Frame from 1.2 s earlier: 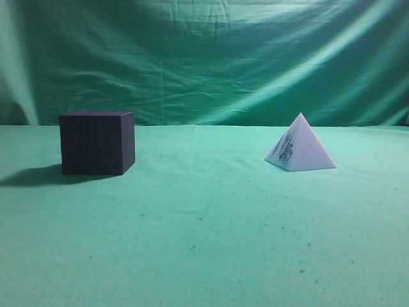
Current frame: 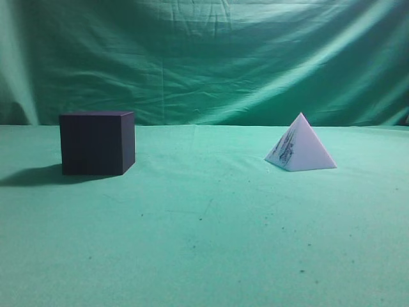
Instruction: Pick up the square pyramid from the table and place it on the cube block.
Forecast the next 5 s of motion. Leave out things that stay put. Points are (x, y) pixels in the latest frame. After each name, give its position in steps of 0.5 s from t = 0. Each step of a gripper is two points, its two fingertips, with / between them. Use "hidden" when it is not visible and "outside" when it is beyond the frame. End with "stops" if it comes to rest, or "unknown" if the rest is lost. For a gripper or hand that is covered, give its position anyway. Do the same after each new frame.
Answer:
white square pyramid: (300, 148) (300, 148) (300, 148) (300, 148) (300, 148) (298, 149) (300, 141) (258, 88) (141, 35) (93, 84) (91, 93)
black robot gripper: outside outside outside outside (267, 115)/(320, 118) (272, 151)/(316, 148) (282, 152)/(319, 145) (240, 97)/(279, 90) (120, 40)/(165, 37) (71, 88)/(116, 88) (69, 78)/(114, 78)

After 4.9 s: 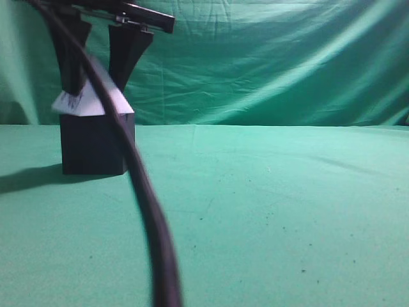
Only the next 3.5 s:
black robot gripper: (72, 93)/(115, 93) (56, 17)/(109, 17) outside outside outside outside outside outside

